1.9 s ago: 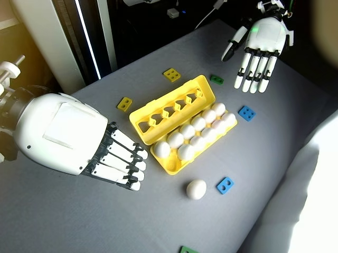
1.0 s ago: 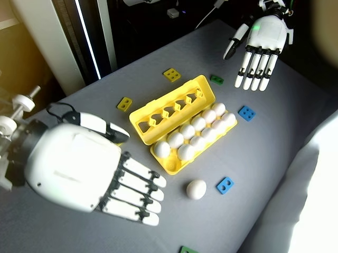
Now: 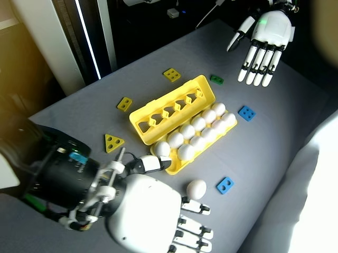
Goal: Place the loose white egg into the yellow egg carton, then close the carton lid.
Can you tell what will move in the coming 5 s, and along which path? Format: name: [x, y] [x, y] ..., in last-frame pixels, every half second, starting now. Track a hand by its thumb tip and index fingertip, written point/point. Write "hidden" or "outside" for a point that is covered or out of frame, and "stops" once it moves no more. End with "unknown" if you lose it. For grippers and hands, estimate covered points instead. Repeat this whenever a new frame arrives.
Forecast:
left robot hand: [171, 162]/[209, 211] [177, 169]/[218, 209] [184, 174]/[221, 204] [191, 178]/[223, 200] [191, 182]/[219, 192] [190, 182]/[218, 192] [190, 182]/[218, 192] [190, 182]/[217, 191] [191, 179]/[219, 191] [189, 163]/[219, 178] [172, 156]/[200, 173]
right robot hand: [228, 51]/[240, 81] [225, 48]/[234, 79] [220, 47]/[227, 78] [215, 46]/[219, 77] [214, 46]/[216, 77] stops

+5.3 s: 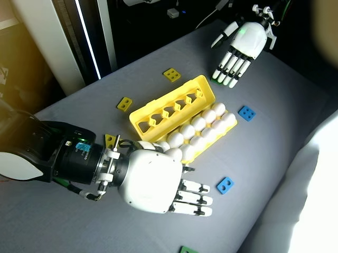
white egg: [172, 157] [180, 162] [183, 163] [186, 165] [184, 162] [183, 160] [183, 159] [179, 160] [173, 162] [173, 162] hidden
left robot hand: [162, 151]/[189, 170] [170, 155]/[195, 175] [173, 156]/[197, 177] [177, 157]/[199, 179] [176, 154]/[197, 176] [175, 152]/[196, 173] [176, 150]/[196, 173] [181, 144]/[205, 174] [187, 137]/[217, 177] [189, 133]/[223, 182] [148, 125]/[191, 151]

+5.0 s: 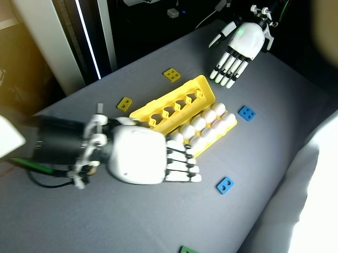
yellow egg carton lid: [172, 110] [172, 110] [172, 109] [173, 109] [173, 109] [181, 110] [191, 122] [194, 130] stops
left robot hand: [148, 125]/[191, 151] [87, 112]/[145, 151] [79, 104]/[135, 147] [71, 96]/[125, 142] [67, 90]/[121, 137] [69, 88]/[123, 132] [70, 86]/[124, 131] [70, 85]/[124, 130] [70, 84]/[124, 130] [72, 82]/[126, 129] [71, 80]/[125, 127]
right robot hand: [209, 47]/[211, 78] [200, 45]/[202, 75] [195, 46]/[196, 77] [190, 47]/[190, 79] [186, 47]/[184, 79] [189, 47]/[187, 79] [194, 55]/[194, 86] [197, 59]/[197, 90] [199, 58]/[200, 89] [210, 36]/[212, 62] [216, 23]/[220, 48]

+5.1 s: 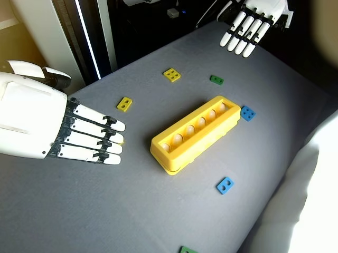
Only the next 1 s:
right robot hand: [218, 21]/[222, 45] [215, 27]/[218, 54] [212, 29]/[215, 59]

